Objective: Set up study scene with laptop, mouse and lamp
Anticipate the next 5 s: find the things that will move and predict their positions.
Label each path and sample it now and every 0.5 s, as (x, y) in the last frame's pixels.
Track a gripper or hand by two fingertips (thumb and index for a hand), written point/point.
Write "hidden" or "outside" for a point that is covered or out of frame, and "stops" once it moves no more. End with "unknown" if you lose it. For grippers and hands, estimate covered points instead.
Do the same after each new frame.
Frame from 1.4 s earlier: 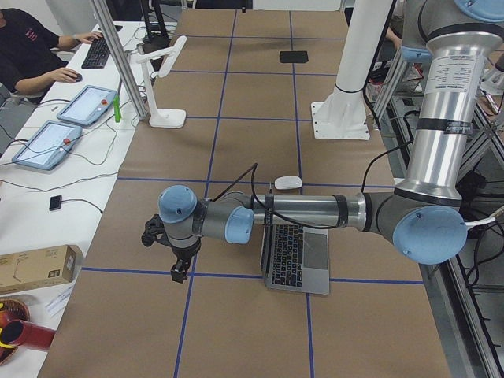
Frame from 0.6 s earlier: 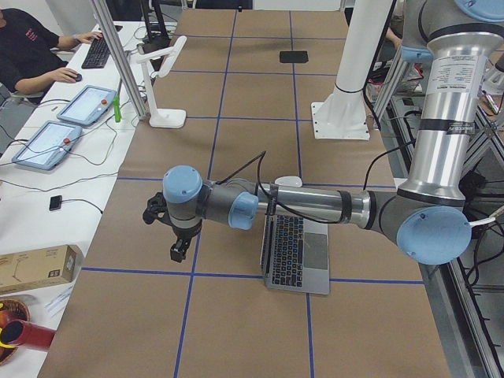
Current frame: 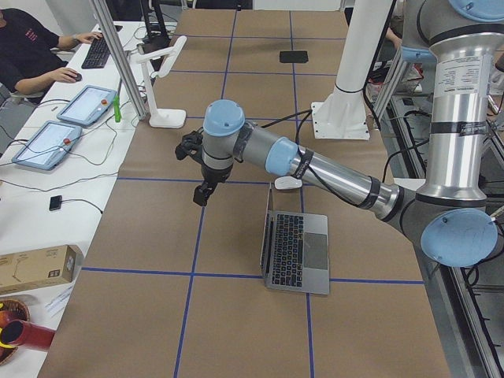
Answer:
hand on the left: (72, 73)/(80, 76) (72, 73)/(80, 76) (72, 73)/(80, 76) (72, 73)/(79, 75) (70, 73)/(76, 75) (69, 72)/(75, 74) (69, 72)/(75, 74) (68, 72)/(74, 72) stops
robot's left gripper: (201, 209)/(217, 187) (210, 199)/(235, 187) (223, 209)/(249, 200) (238, 221)/(263, 210) (242, 225)/(266, 213) (245, 226)/(269, 215) (249, 228)/(273, 216) (255, 231)/(279, 219) (260, 233)/(281, 222) (262, 231)/(278, 223) (261, 229)/(274, 223)

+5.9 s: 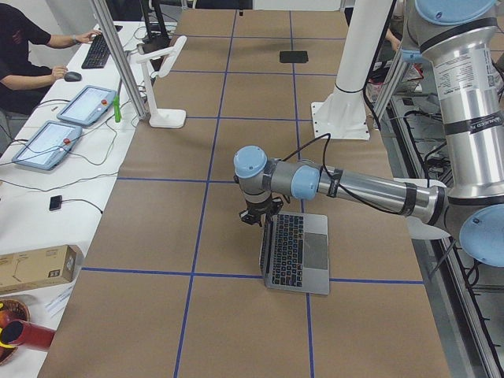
grey open laptop: (294, 249) (297, 246) (299, 243) (300, 239) (299, 236) (298, 235) (297, 234) (296, 233) (289, 231) (280, 228) (270, 221)
green-handled reacher stick: (119, 98) (120, 97) (91, 67) (41, 17) hidden hidden hidden hidden hidden hidden hidden
hand on the left: (63, 71)/(68, 71) (100, 68)/(106, 71) (95, 45)/(102, 49) (61, 9)/(68, 12) outside outside outside outside outside outside outside
hand on the right: (92, 40)/(100, 34) (94, 30)/(101, 27) outside outside outside outside outside outside outside outside outside
robot's left gripper: (260, 225)/(269, 222) (261, 224)/(266, 222) (262, 224)/(265, 223) (263, 224)/(265, 224) (264, 223)/(265, 223) (265, 216)/(267, 215) (266, 216)/(267, 215) (265, 218)/(266, 218) (255, 211)/(256, 210) (245, 203)/(247, 203) (238, 196)/(239, 195)

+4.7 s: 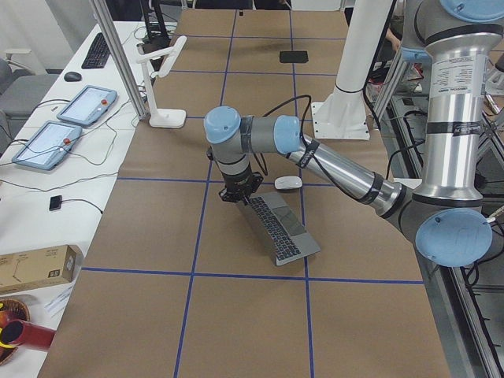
grey open laptop: (277, 227) (267, 218) (257, 207) (250, 187) (243, 168) (238, 151) (235, 136) (232, 121) (235, 114) (242, 111) (246, 109)
robot's left gripper: (242, 201)/(244, 200) (236, 194)/(237, 193) (225, 181)/(226, 180) (210, 160)/(211, 160) (210, 141)/(212, 140) (213, 121)/(214, 120) (216, 102)/(217, 102) (208, 87)/(209, 87) (212, 81)/(213, 81) (221, 77)/(222, 77) (224, 77)/(225, 76)

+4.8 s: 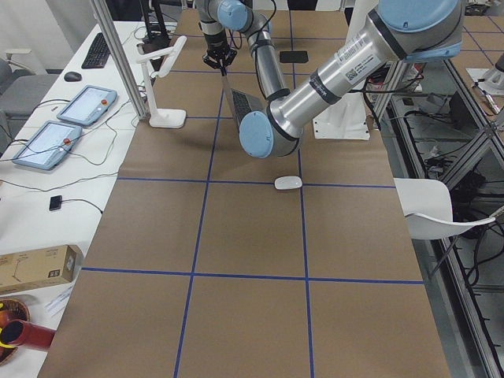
robot's left gripper: (223, 76)/(224, 76) (224, 78)/(225, 78) (224, 77)/(225, 77) (228, 78)/(229, 78) (233, 76)/(234, 76) (235, 77)/(236, 77) (234, 78)/(236, 78) (232, 79)/(234, 79) (230, 80)/(231, 80) (227, 80)/(228, 80) (223, 79)/(224, 79)

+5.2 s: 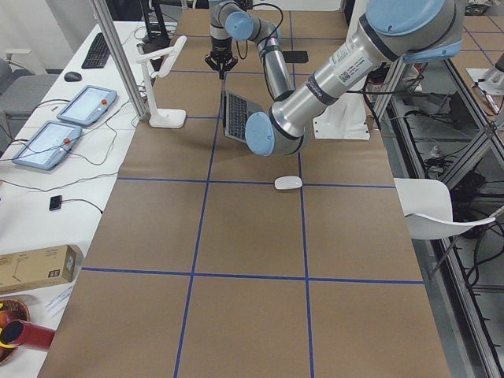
grey open laptop: (241, 113) (240, 115) (239, 116) (237, 117) (235, 119) (234, 120) (233, 121) (231, 122) stops
green-handled reacher stick: hidden hidden hidden hidden hidden hidden hidden hidden (454, 107) (440, 120) (425, 134)
hand on the left: outside outside outside (428, 65)/(420, 69) outside outside outside outside (411, 153)/(414, 146) (410, 156)/(413, 149) (409, 159)/(412, 153)
hand on the right: outside outside outside outside outside outside outside outside (453, 128)/(460, 124) (444, 137)/(451, 134) (434, 147)/(441, 144)
robot's left gripper: (222, 79)/(223, 79) (220, 80)/(221, 80) (218, 81)/(219, 81) (216, 83)/(218, 83) (215, 85)/(216, 86) (214, 86)/(215, 86) (213, 88)/(214, 88) (213, 89)/(214, 89) (212, 88)/(215, 89) (211, 88)/(219, 89) (211, 87)/(220, 88)

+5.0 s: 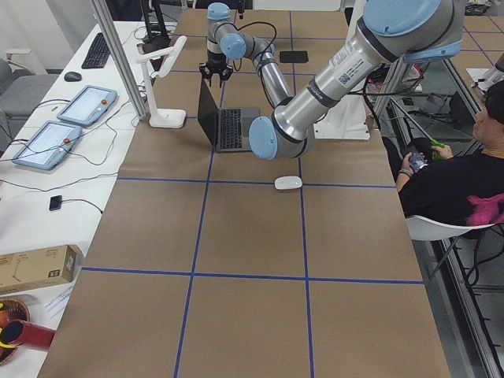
green-handled reacher stick: (425, 134) (423, 133) (421, 133) (420, 128) (431, 132) (438, 134) hidden hidden hidden hidden hidden
hand on the right: (433, 147)/(441, 144) (438, 144)/(445, 141) (442, 142)/(450, 138) outside outside (447, 139)/(455, 135) outside outside outside outside outside
robot's left gripper: (211, 87)/(220, 88) (214, 90)/(224, 91) (213, 95)/(233, 95) (201, 126)/(224, 120) (196, 167)/(218, 155) (200, 177)/(220, 164) (198, 180)/(219, 167) (194, 191)/(215, 177) (199, 221)/(217, 202) (211, 228)/(223, 206) (215, 230)/(226, 207)
robot's right gripper: (243, 20)/(245, 13) (242, 18)/(243, 12) (241, 14)/(240, 9) (246, 17)/(242, 12) (263, 37)/(255, 32) (277, 39)/(270, 35) (280, 40)/(275, 38) (282, 39)/(279, 37) (285, 38)/(282, 36) (289, 39)/(286, 37) (294, 44)/(290, 42)

